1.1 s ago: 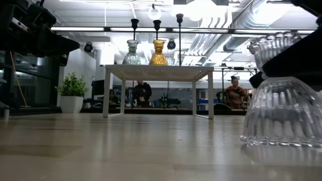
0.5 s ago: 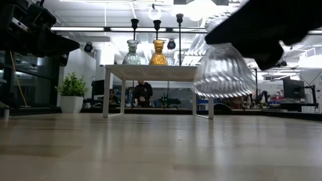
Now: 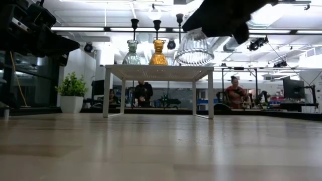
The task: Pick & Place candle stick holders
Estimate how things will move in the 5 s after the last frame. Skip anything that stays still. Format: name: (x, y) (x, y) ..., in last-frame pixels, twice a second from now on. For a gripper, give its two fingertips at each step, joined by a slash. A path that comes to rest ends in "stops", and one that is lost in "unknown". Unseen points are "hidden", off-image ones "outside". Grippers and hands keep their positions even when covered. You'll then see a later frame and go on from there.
clear ribbed glass candle holder: (195, 40) (189, 38) (188, 43) (187, 49) (185, 54) stops
robot's right gripper: (185, 27)/(189, 33) (181, 33)/(186, 36) (181, 36)/(187, 37) (179, 50)/(184, 52) (179, 55)/(184, 56) (179, 56)/(185, 57) (178, 56)/(185, 57) (175, 55)/(186, 56) (185, 43)/(195, 46) (225, 27)/(225, 41) (253, 33)/(245, 50)

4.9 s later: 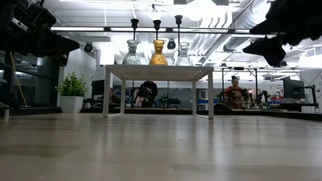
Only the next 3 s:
robot's right gripper: (249, 30)/(242, 47) (262, 29)/(250, 48) (263, 30)/(250, 48) (266, 29)/(253, 46) (264, 32)/(252, 48) stops

